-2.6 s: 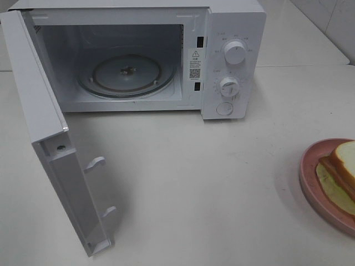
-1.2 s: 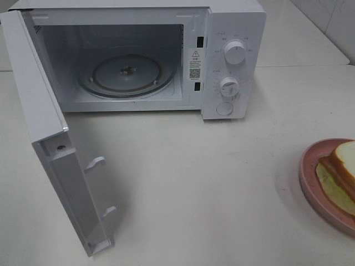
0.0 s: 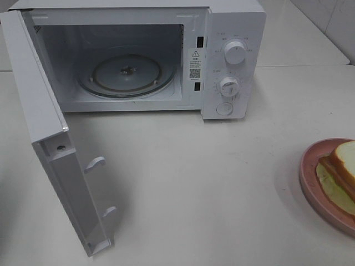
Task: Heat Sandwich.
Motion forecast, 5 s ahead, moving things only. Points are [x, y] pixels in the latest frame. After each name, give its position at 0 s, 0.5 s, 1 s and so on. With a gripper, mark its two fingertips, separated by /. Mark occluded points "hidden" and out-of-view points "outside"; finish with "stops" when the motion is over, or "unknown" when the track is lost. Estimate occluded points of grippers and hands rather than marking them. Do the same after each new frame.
white microwave door: [49, 123] [49, 123] [49, 123] [49, 123] [60, 120] [83, 109] [104, 92] [112, 77] [114, 70] stops
black robot gripper: outside outside outside outside [34, 91]/[34, 131] [60, 93]/[64, 129] [101, 84]/[112, 113] [135, 69]/[154, 93] [163, 60]/[188, 79] [179, 61]/[204, 77] [182, 66]/[206, 82]

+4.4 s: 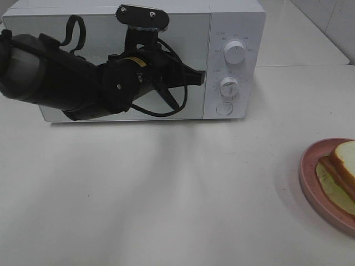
black robot gripper: [179, 61]/[204, 77] [182, 61]/[206, 76] [184, 88]/[205, 105] [187, 134]/[193, 160] [145, 152]/[139, 185] [83, 120]/[78, 160] outside outside outside outside outside

